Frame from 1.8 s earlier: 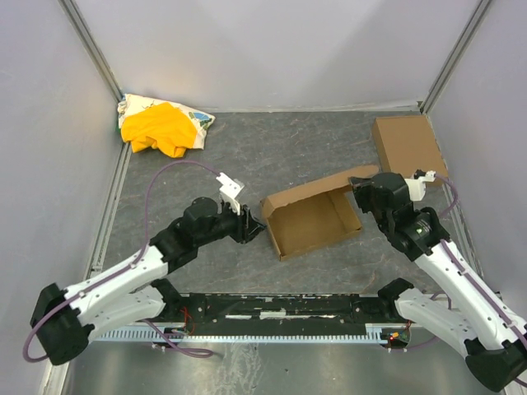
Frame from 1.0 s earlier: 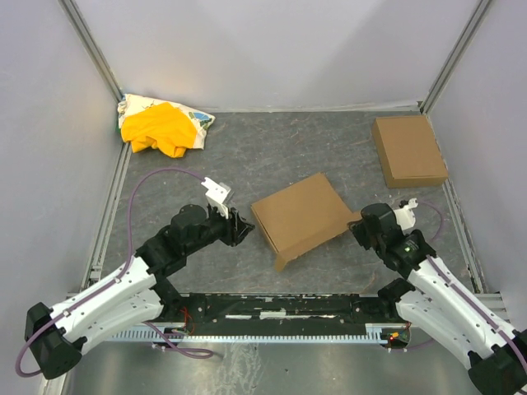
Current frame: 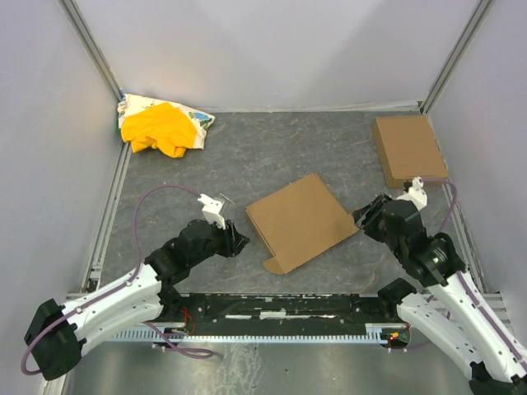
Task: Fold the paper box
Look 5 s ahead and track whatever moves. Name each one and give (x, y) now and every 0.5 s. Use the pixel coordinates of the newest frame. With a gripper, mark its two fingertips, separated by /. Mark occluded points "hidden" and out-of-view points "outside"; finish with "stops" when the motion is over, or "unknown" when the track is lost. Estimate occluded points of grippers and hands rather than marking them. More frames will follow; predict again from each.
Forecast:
brown cardboard box: (301, 222) (301, 222) (303, 220) (298, 208) (290, 195) stops
robot's left gripper: (240, 236)/(249, 238) (237, 243)/(246, 242) (247, 228)/(257, 228) (240, 197)/(254, 197) (230, 173)/(242, 173) (222, 189)/(242, 190) (233, 193)/(251, 196) (237, 199)/(254, 202) (245, 201)/(261, 205) (248, 204)/(264, 208) (248, 207)/(263, 211)
robot's right gripper: (353, 211)/(365, 219) (350, 195)/(353, 196) (341, 202)/(344, 202) (338, 205)/(341, 206) (338, 191)/(344, 192) (329, 200)/(353, 205) (320, 212)/(344, 216) (313, 223)/(338, 225) (309, 223)/(335, 224) stops

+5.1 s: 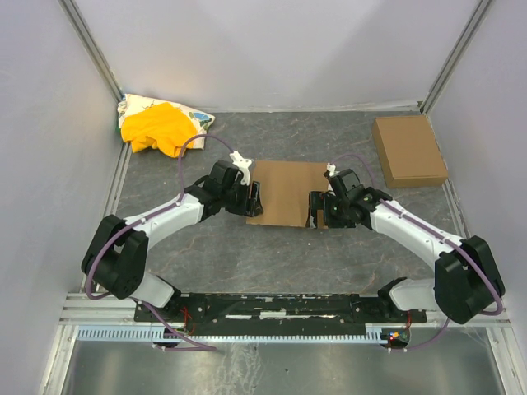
brown cardboard box: (290, 194) (291, 197) (292, 198) (293, 198) (294, 199) stops
robot's left gripper: (247, 208)/(263, 212) (248, 211)/(262, 214) (250, 212)/(262, 215) (251, 214)/(262, 216) (252, 214)/(262, 217) (252, 216)/(262, 219) (248, 229)/(259, 231) (250, 225)/(261, 227) (252, 228)/(261, 230) stops

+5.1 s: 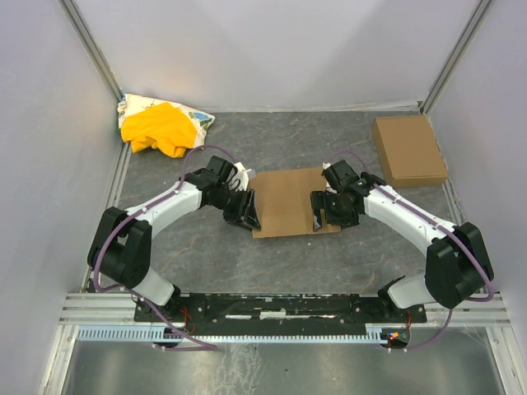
robot's left gripper: (253, 229)/(261, 230) (255, 230)/(262, 230) (257, 231)/(263, 230) (258, 231)/(264, 229) (257, 231)/(263, 229) (257, 232)/(263, 230) (258, 232)/(264, 230) (259, 233)/(264, 231) (260, 234)/(265, 231) stops

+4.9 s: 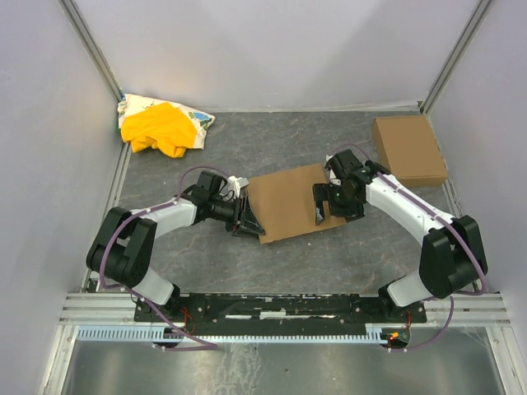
brown cardboard box: (294, 203) (291, 203) (288, 203) (286, 204) (285, 204) (286, 204) (286, 204) (286, 206) (286, 213) (285, 218) (282, 220)
robot's left gripper: (259, 237)/(265, 234) (256, 238)/(262, 235) (252, 238)/(259, 236) (244, 237)/(252, 237) (239, 234)/(248, 234) (237, 220)/(244, 221) (254, 231)/(254, 231) (247, 235)/(248, 235) (244, 236)/(245, 236) (244, 228)/(245, 228) (241, 226)/(244, 226)
robot's right gripper: (316, 223)/(343, 222) (313, 221)/(339, 221) (310, 225)/(334, 225) (310, 225)/(335, 225) (313, 223)/(337, 222) (314, 200)/(336, 199) (289, 142)/(289, 142) (295, 167)/(296, 167) (302, 183)/(302, 183) (293, 195)/(293, 195) (295, 194)/(295, 194)

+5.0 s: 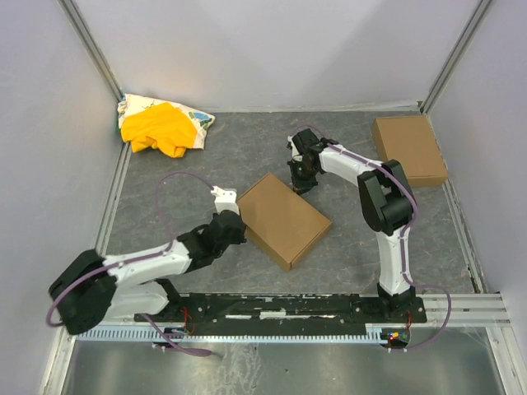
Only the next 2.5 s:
brown cardboard box: (282, 221) (281, 221) (279, 224) (277, 222) (275, 208) (276, 207)
robot's left gripper: (242, 225)/(244, 225) (261, 260)/(263, 260) (289, 268)/(290, 269) (308, 257)/(310, 258) (295, 230)/(307, 235) (259, 199)/(288, 209)
robot's right gripper: (296, 195)/(296, 195) (317, 210)/(317, 210) (317, 212)/(317, 212) (303, 190)/(303, 190) (318, 177)/(319, 176) (329, 171)/(359, 173)

